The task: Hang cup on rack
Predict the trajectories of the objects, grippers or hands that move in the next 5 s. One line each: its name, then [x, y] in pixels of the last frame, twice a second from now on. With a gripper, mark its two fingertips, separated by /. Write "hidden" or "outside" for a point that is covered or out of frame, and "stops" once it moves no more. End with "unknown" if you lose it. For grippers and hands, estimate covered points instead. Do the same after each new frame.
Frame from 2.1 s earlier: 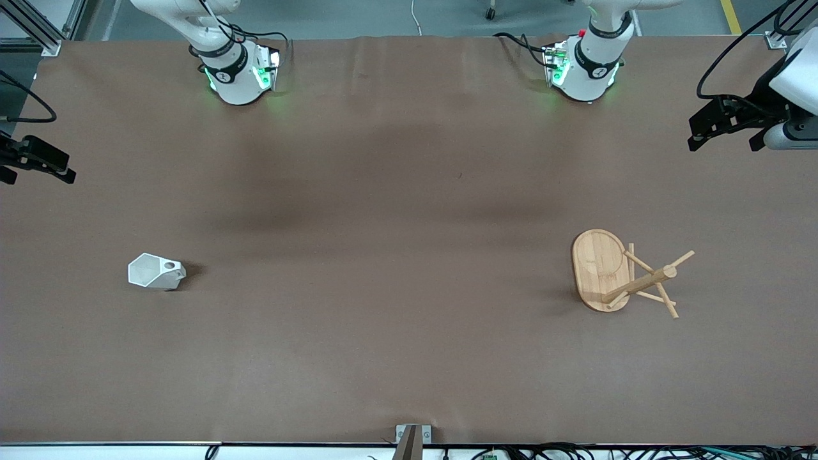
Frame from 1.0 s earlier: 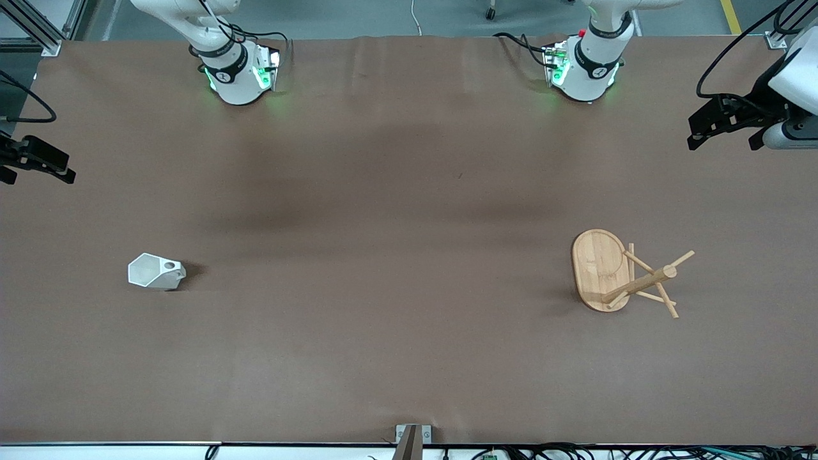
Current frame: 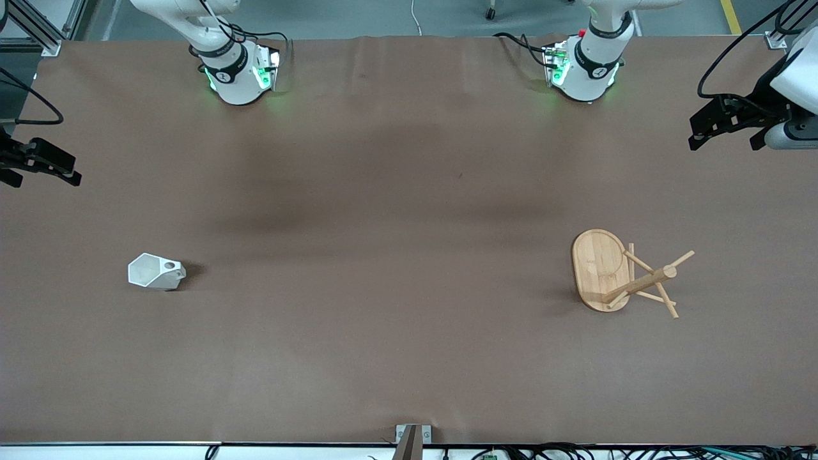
white faceted cup: [156, 271] [156, 271] [156, 271] [156, 271] [156, 271] [155, 273] [165, 271] [220, 248] [293, 217] [356, 189] [398, 174]
robot's left gripper: [693, 146]/[750, 146] [693, 146]/[750, 146] [692, 147]/[749, 147] [692, 146]/[749, 146] [692, 146]/[749, 146] [692, 146]/[749, 146] [692, 146]/[749, 146] [691, 146]/[747, 146] [690, 146]/[746, 146] [673, 143]/[730, 149] [609, 136]/[659, 155]
robot's right gripper: [23, 182]/[77, 181] [26, 184]/[79, 183] [46, 224]/[92, 226] [80, 262]/[119, 263] [113, 270]/[143, 271] [131, 271]/[134, 272] [138, 270]/[140, 270] [185, 250]/[186, 250] [270, 218]/[271, 218] [342, 188]/[343, 187] [377, 178]/[377, 177]

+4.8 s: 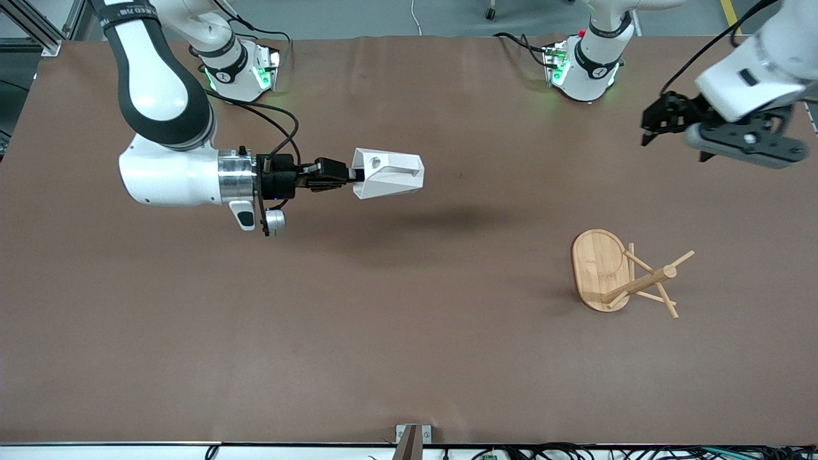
white faceted cup: [386, 174] [415, 174] [426, 171] [426, 170] [424, 169] [423, 168] [423, 167] [423, 167] [424, 170] [445, 183] [493, 207]
robot's left gripper: [643, 142]/[697, 157] [563, 118]/[609, 143] [499, 91]/[541, 123] [460, 102]/[492, 141] [449, 128]/[471, 171] [436, 130]/[454, 173] [432, 136]/[449, 178] [429, 143]/[444, 183] [430, 149]/[443, 182] [452, 160]/[473, 191] [483, 182]/[518, 198]
robot's right gripper: [369, 176]/[369, 175] [397, 175]/[397, 175] [409, 173]/[409, 173] [405, 170]/[406, 169] [406, 169]/[406, 169] [406, 169]/[406, 169] [406, 169]/[407, 168] [406, 169]/[407, 168] [405, 170]/[406, 168] [334, 181]/[340, 169] [223, 197]/[244, 183]

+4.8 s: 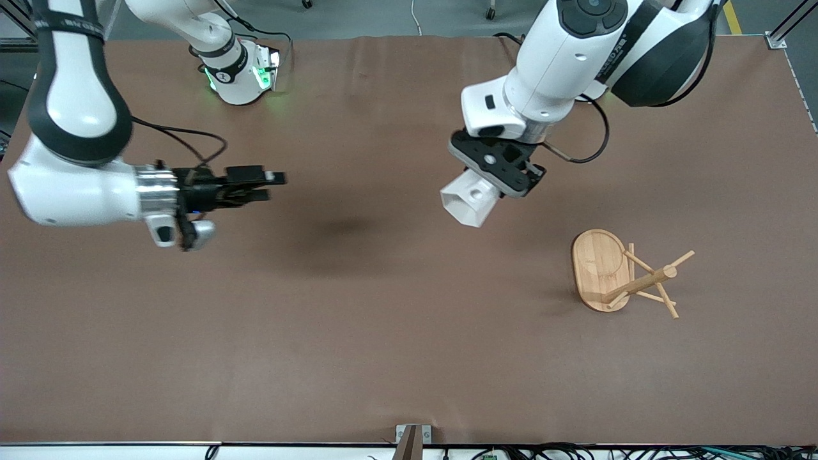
white faceted cup: [472, 197] [525, 223] [559, 236] [579, 242] [591, 249] [593, 250] [595, 250] [597, 250] [603, 253] [610, 256] [617, 259]
robot's left gripper: [469, 169]/[500, 192] [512, 199]/[549, 209] [540, 211]/[578, 217] [559, 220]/[598, 223] [572, 227]/[608, 229] [565, 225]/[599, 231] [578, 224]/[610, 231] [582, 229]/[614, 236] [588, 231]/[620, 240] [594, 236]/[626, 244] [603, 238]/[635, 246]
robot's right gripper: [272, 193]/[287, 177] [148, 204]/[180, 192] [16, 203]/[72, 195] outside/[48, 165] outside/[58, 157] stops

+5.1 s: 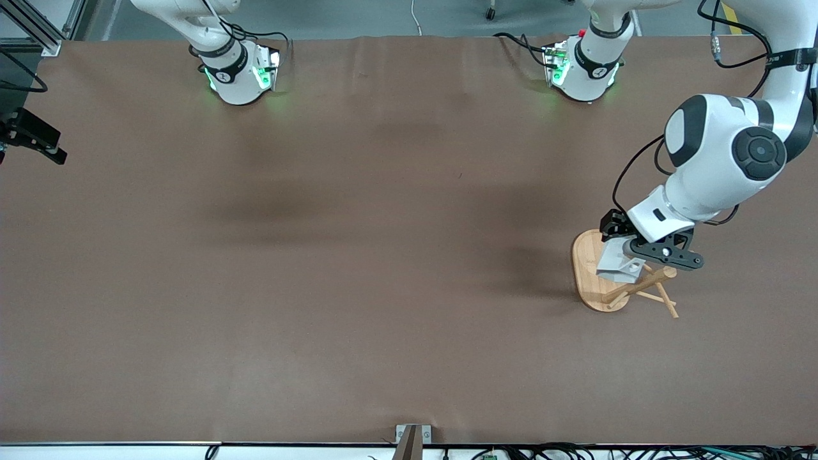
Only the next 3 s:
white faceted cup: [621, 261] [623, 264] [625, 274] stops
robot's left gripper: [606, 238]/[637, 247] [608, 242]/[639, 251] [609, 245]/[649, 257] [622, 239]/[665, 249] [646, 193]/[694, 198] [681, 170]/[737, 173] [673, 162]/[729, 165]

